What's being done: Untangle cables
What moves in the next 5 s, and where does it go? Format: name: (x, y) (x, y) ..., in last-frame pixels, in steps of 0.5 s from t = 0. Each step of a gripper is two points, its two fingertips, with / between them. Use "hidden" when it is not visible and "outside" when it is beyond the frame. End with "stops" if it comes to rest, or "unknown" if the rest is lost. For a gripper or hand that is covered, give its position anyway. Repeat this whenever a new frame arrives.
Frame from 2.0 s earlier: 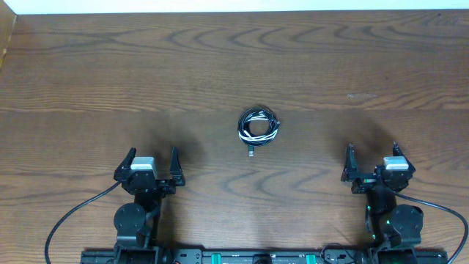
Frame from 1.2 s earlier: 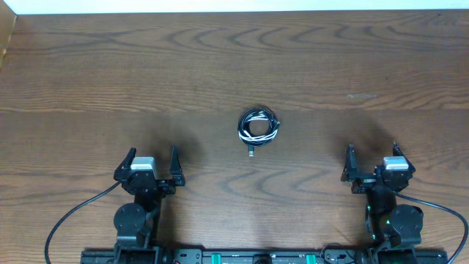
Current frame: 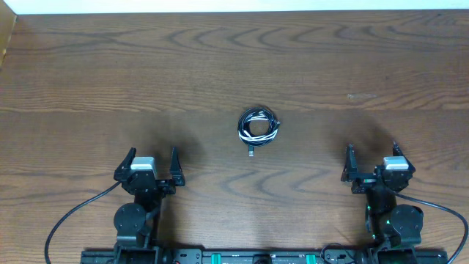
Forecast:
robot's left gripper: (136, 150)/(174, 149) (136, 150)/(174, 149) (136, 150)/(174, 149) (136, 150)/(174, 149) (148, 148)/(183, 149) (134, 138)/(173, 142) (167, 127)/(202, 129) (197, 156)/(228, 146) (213, 150)/(242, 135) (233, 149)/(253, 136) (238, 144)/(249, 134)

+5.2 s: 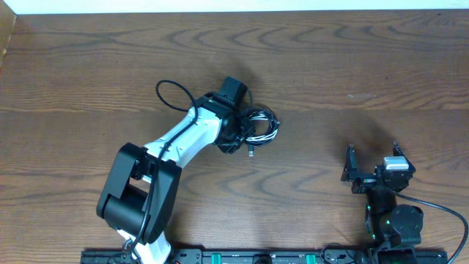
black cable: (258, 127) (258, 127) (258, 127) (258, 127) (259, 127) (263, 128) (267, 125) (267, 119) (269, 124) (272, 121) (272, 120)
white cable: (259, 130) (259, 130) (259, 130) (259, 130) (259, 130) (263, 134) (268, 134) (270, 127) (271, 126) (274, 121) (274, 121)
robot's left gripper: (240, 145)/(250, 135) (243, 142)/(253, 133) (241, 140)/(250, 132) (244, 142)/(252, 134) (245, 140)/(250, 135) (250, 138)/(251, 137) (256, 113)/(257, 112) (262, 113)/(263, 112) (232, 127)/(254, 117) (246, 129)/(267, 117) (270, 120)/(278, 115)

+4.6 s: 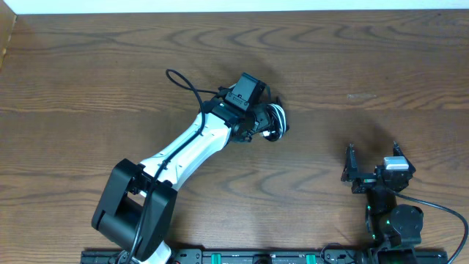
black cable: (273, 120) (272, 120) (271, 119) (270, 117) (270, 116) (269, 116) (269, 115) (274, 113) (282, 114) (289, 121) (296, 128)
white cable: (275, 120) (274, 121) (273, 121) (269, 126) (270, 126) (269, 126) (268, 127) (273, 122) (281, 119) (286, 127) (292, 134)
robot's left gripper: (249, 128)/(266, 119) (273, 120)/(281, 116) (259, 127)/(275, 119) (262, 123)/(264, 122) (268, 118)/(269, 117) (258, 104)/(274, 99) (255, 125)/(277, 117) (266, 125)/(271, 123) (272, 115)/(277, 114) (270, 136)/(276, 134) (293, 130)/(294, 129)

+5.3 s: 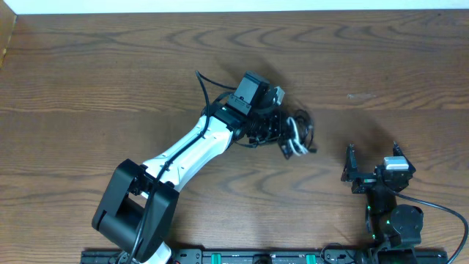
black cable: (300, 133) (275, 143) (253, 141) (248, 139) stops
white cable: (295, 138) (270, 150) (250, 147) (246, 145) stops
robot's left gripper: (291, 137)/(293, 137) (258, 146)/(277, 143) (225, 141)/(250, 135) (221, 129)/(249, 124) (203, 143)/(239, 137) (197, 156)/(234, 150) (198, 155)/(234, 149) (198, 155)/(235, 148) (195, 155)/(230, 143) (178, 159)/(211, 143) (179, 156)/(212, 140)
robot's right gripper: (349, 147)/(392, 146) (349, 148)/(391, 146) (349, 148)/(391, 146) (349, 148)/(391, 146) (349, 148)/(391, 146) (344, 146)/(384, 141) (336, 160)/(372, 136) (318, 140)/(350, 125) (283, 137)/(294, 135) (259, 128)/(278, 128) (257, 129)/(261, 129)

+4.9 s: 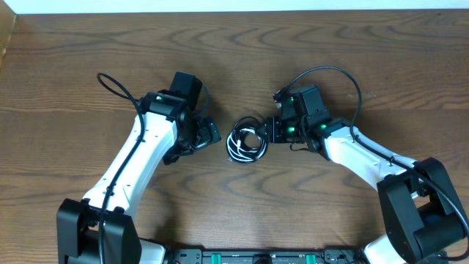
black cable: (248, 139) (248, 138) (264, 117) (278, 133) (268, 123) (261, 118) (281, 122) (275, 112) (260, 113) (258, 114) (262, 102)
white cable: (246, 145) (245, 144) (259, 121) (271, 136) (259, 126) (249, 123) (280, 127) (274, 120) (258, 116) (256, 123) (255, 120)
robot's left gripper: (179, 156)/(212, 140) (179, 156)/(212, 140) (185, 157)/(217, 140) (207, 151)/(238, 136) (222, 154)/(253, 143) (199, 158)/(232, 146) (180, 157)/(212, 142) (217, 147)/(247, 133) (216, 150)/(247, 135) (198, 154)/(230, 139) (195, 154)/(226, 139)
robot's right gripper: (256, 130)/(263, 130) (256, 126)/(256, 126) (273, 103)/(273, 103) (279, 104)/(279, 104) (259, 92)/(259, 92) (260, 89)/(260, 89) (298, 94)/(298, 94) (281, 82)/(281, 82) (275, 83)/(275, 83) (284, 93)/(284, 93) (285, 86)/(285, 86)

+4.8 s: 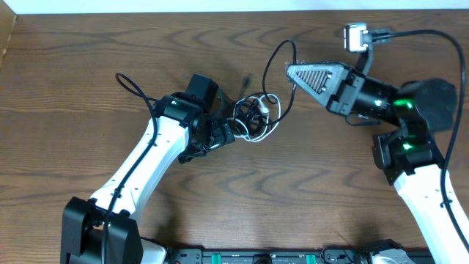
black cable: (262, 101) (262, 102) (276, 95) (293, 88) (298, 96) (292, 110) (281, 118) (274, 121) (270, 123) stops
white cable: (257, 120) (252, 120) (250, 117) (253, 106) (253, 96) stops
robot's left gripper: (195, 154)/(227, 139) (194, 155)/(226, 140) (194, 155)/(226, 140) (194, 155)/(226, 140) (194, 155)/(226, 140) (197, 154)/(228, 138) (204, 151)/(233, 131) (217, 148)/(244, 127) (224, 148)/(253, 130) (233, 149)/(265, 136) (241, 139)/(273, 129)
robot's right gripper: (290, 71)/(290, 71) (286, 85)/(286, 85) (317, 54)/(317, 54) (369, 38)/(369, 38) (365, 75)/(365, 75) (352, 131)/(352, 131) (305, 177)/(305, 177) (274, 207)/(277, 206) (240, 216)/(269, 202) (241, 214)/(270, 200) (278, 177)/(312, 169)

